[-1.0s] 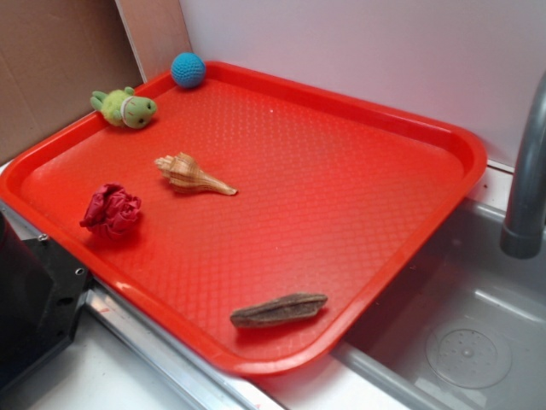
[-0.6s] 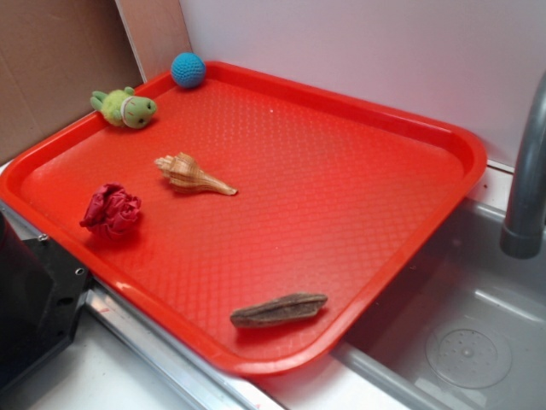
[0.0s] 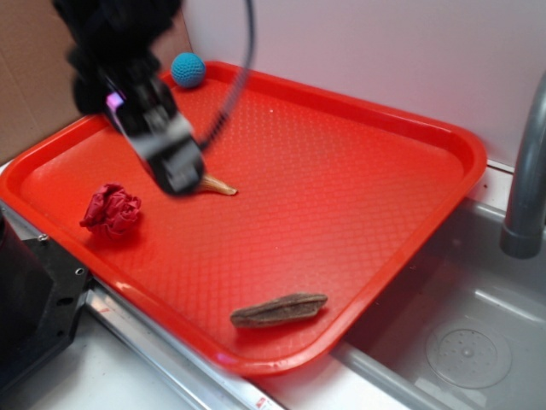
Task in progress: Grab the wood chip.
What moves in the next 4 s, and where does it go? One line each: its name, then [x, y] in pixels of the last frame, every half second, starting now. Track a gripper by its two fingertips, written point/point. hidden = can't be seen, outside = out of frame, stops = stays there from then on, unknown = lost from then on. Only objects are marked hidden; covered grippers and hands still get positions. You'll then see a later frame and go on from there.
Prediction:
brown wood chip: [279, 310] [279, 310] [279, 310] [258, 310] [245, 312] [245, 312] [239, 306] [219, 263] [172, 114]
robot's right gripper: [147, 135]/[182, 177] [195, 231]/[221, 284] [279, 293]/[306, 357] [264, 307]/[279, 341] [214, 243]/[231, 283] [216, 284]/[241, 340] [229, 315]/[249, 352] [218, 305]/[232, 332] [171, 124]/[194, 135]

